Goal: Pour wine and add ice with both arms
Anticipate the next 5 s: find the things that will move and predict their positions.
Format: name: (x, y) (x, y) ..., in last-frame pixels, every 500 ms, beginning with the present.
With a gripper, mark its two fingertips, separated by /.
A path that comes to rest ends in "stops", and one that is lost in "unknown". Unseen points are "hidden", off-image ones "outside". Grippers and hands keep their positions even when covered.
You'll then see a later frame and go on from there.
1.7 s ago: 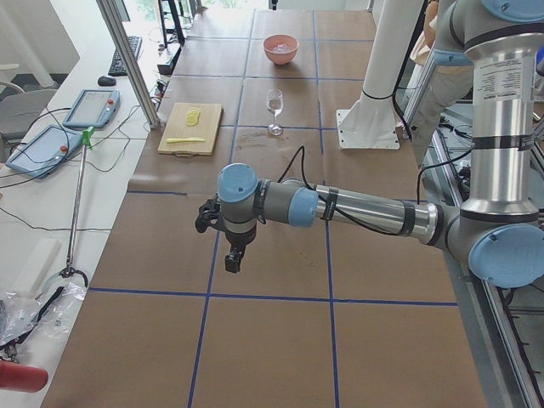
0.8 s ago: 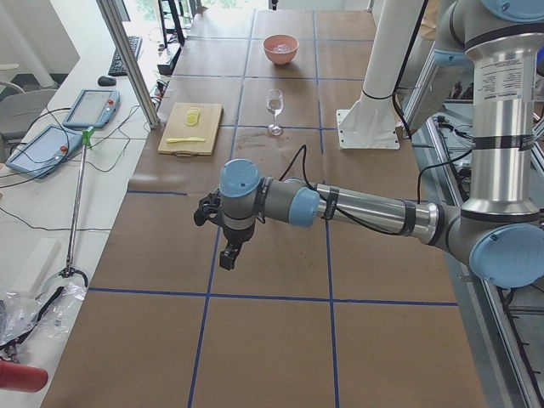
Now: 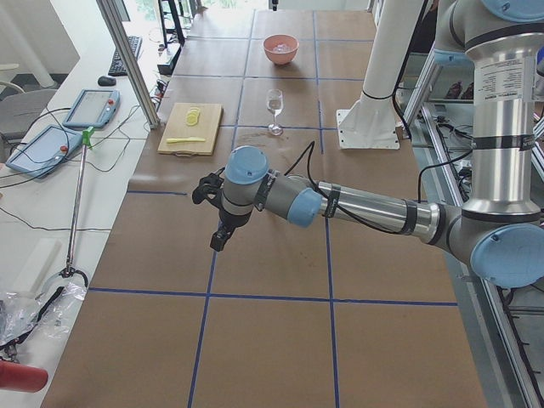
robot's left gripper: (220, 244)/(238, 221) (234, 239)/(253, 220) (254, 232)/(271, 213) (259, 222)/(272, 201) (271, 215)/(282, 195) (277, 204)/(286, 186) (265, 200)/(271, 183) (262, 203)/(266, 188) (262, 202)/(266, 190) (265, 198)/(267, 191) (265, 194)/(266, 190)

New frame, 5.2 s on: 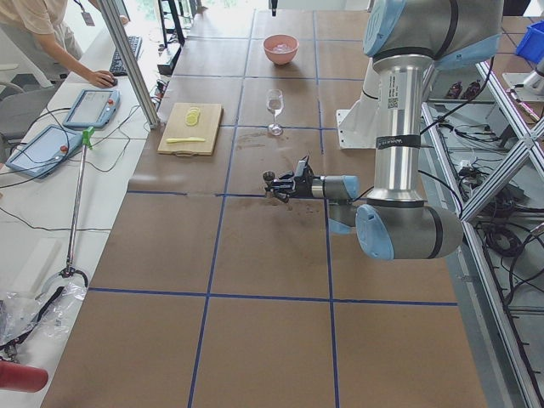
steel jigger: (269, 184) (268, 164) (264, 142) (263, 130) (263, 122) (264, 115) (264, 110) (264, 105) (266, 102) (270, 101) (273, 100)
robot's left gripper: (265, 190)/(267, 186) (266, 168)/(268, 164) (258, 143)/(260, 139) (258, 129)/(260, 126) (259, 124)/(261, 121) (259, 120)/(261, 117) (259, 120)/(261, 117) (259, 113)/(261, 110) (261, 104)/(263, 103) (266, 103)/(269, 103) (268, 105)/(271, 105)

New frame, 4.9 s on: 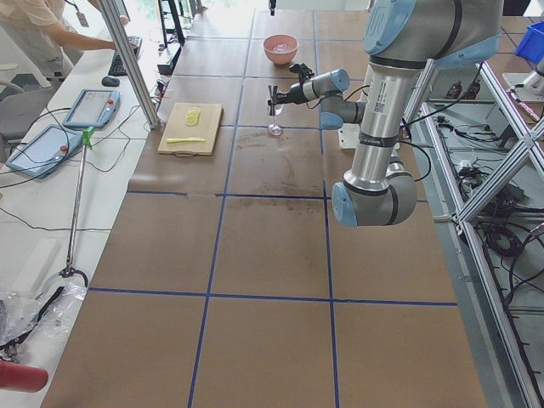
steel jigger: (273, 100) (273, 99) (272, 100) (270, 100) (269, 101) (269, 97) (267, 94) (266, 95) (265, 99) (265, 109) (267, 138)
robot's left gripper: (268, 105)/(271, 105) (268, 102)/(271, 103) (266, 107)/(269, 109) (264, 108)/(267, 111) (264, 105)/(267, 108) (263, 100)/(266, 104) (262, 100)/(265, 103) (261, 97)/(264, 101) (259, 96)/(262, 99) (259, 112)/(262, 113) (261, 141)/(264, 142)

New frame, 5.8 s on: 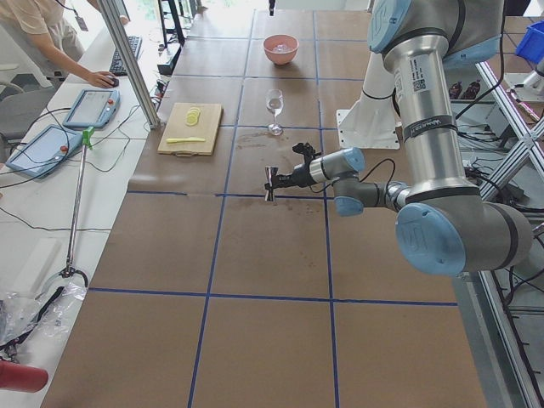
steel jigger: (271, 184) (270, 197) (269, 209) (265, 207) (265, 205) (266, 205) (268, 206) (268, 211) (269, 216) stops
robot's left gripper: (265, 186)/(269, 186) (267, 209)/(270, 207) (266, 217)/(268, 213) (262, 214)/(263, 209) (260, 215)/(261, 210) (264, 210)/(265, 205) (266, 215)/(267, 210) (266, 220)/(267, 215) stops

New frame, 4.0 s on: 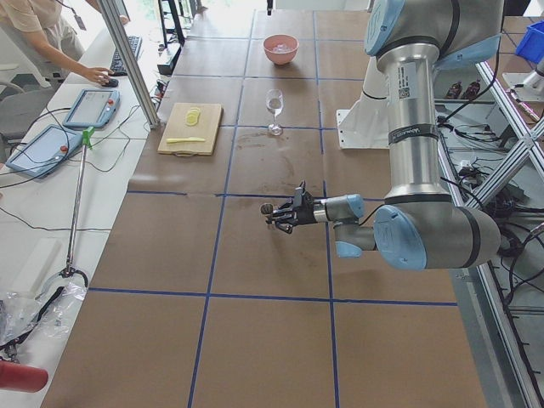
robot's left gripper: (266, 222)/(267, 217) (267, 222)/(268, 217) (268, 222)/(268, 218) (268, 223)/(269, 218) (269, 227)/(271, 214) (272, 230)/(276, 211) (279, 234)/(285, 215) (290, 235)/(297, 216) (288, 251)/(298, 233) (283, 268)/(296, 252) (281, 279)/(293, 257)
robot's right gripper: (270, 19)/(269, 14) (270, 19)/(269, 14) (270, 19)/(269, 14) (270, 19)/(269, 14) (270, 19)/(269, 14) (270, 19)/(269, 14) (270, 19)/(269, 14) (270, 19)/(270, 14) (271, 28)/(271, 23) (274, 45)/(275, 40) (277, 48)/(279, 41)

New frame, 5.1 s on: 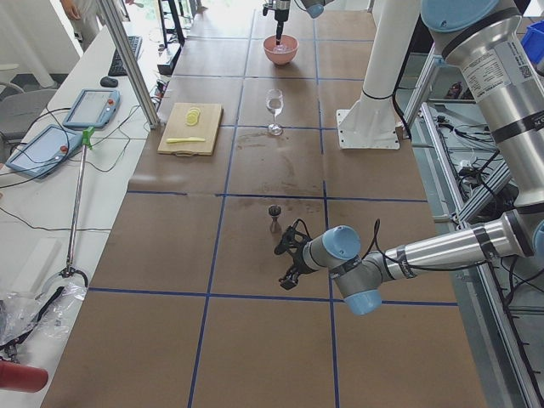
clear ice cube: (280, 48) (280, 48) (280, 48) (278, 45) (275, 48) (272, 62) (274, 72) (276, 83) (277, 93) (275, 101) (275, 106)
robot's right gripper: (278, 48)/(279, 41) (281, 52)/(282, 45) (281, 53)/(282, 48) (281, 51)/(281, 49) (274, 47)/(274, 46) (275, 71)/(276, 71) (281, 93)/(283, 92) (279, 94)/(282, 93) (275, 93)/(278, 93) (270, 87)/(279, 84) (268, 61)/(276, 57)

